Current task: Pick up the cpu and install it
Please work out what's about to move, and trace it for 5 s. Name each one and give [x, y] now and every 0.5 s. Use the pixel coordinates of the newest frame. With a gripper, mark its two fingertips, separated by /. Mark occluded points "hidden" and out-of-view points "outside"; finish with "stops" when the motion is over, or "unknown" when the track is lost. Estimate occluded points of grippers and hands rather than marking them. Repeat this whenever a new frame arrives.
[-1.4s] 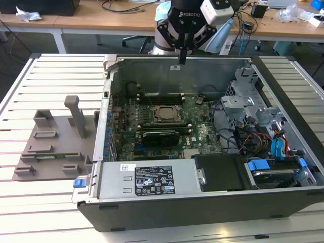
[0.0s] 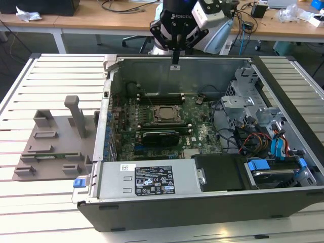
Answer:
gripper: [173, 68]/[172, 68] [170, 69]/[169, 69] [166, 70]/[166, 70] [164, 72]/[164, 72] [162, 74]/[162, 74] [159, 76]/[159, 76] [155, 79]/[155, 79] [150, 82]/[149, 82] [145, 84]/[145, 84] [142, 85]/[142, 85] [141, 87]/[141, 87]

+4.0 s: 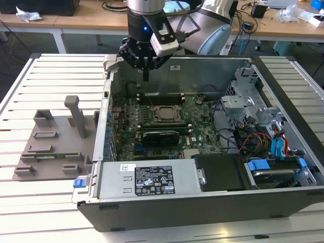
metal CPU socket lever with hooked tip: [149, 99] [149, 99] [149, 99] [149, 99] [149, 99] [149, 99] [151, 99] [153, 99] [154, 99] [160, 100] [164, 101]
gripper: [145, 84]/[145, 84] [142, 85]/[142, 85] [141, 87]/[141, 87] [140, 90]/[140, 90] [140, 92]/[139, 92] [141, 95]/[141, 95] [144, 95]/[144, 95] [149, 95]/[148, 95] [152, 95]/[151, 95] stops

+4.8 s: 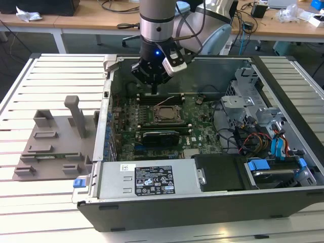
gripper: [153, 96]/[153, 96] [153, 96]/[153, 96] [155, 99]/[155, 99] [155, 102]/[155, 102] [158, 104]/[158, 104] [160, 104]/[160, 104] [162, 105]/[162, 105] [164, 105]/[164, 105] [166, 106]/[166, 106] [168, 107]/[168, 107] [169, 108]/[169, 108]

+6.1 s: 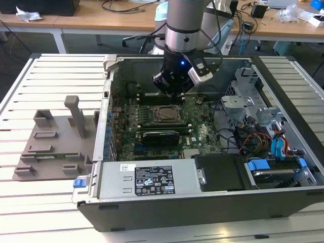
gripper: [172, 104]/[172, 104] [173, 101]/[172, 101] [173, 97]/[173, 97] [173, 95]/[173, 95] [173, 95]/[173, 95] [173, 95]/[173, 95] [173, 95]/[173, 95] [174, 96]/[173, 96] [174, 99]/[174, 99] [175, 102]/[174, 102] [175, 105]/[175, 105]

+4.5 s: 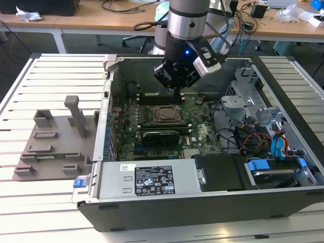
gripper: [175, 102]/[174, 102] [175, 105]/[175, 105] [175, 106]/[175, 106] [175, 107]/[175, 107] [174, 110]/[174, 111] [174, 113]/[173, 113] [173, 114]/[173, 114] [173, 117]/[173, 117] [173, 121]/[173, 121] [172, 123]/[171, 123] [169, 124]/[169, 124]

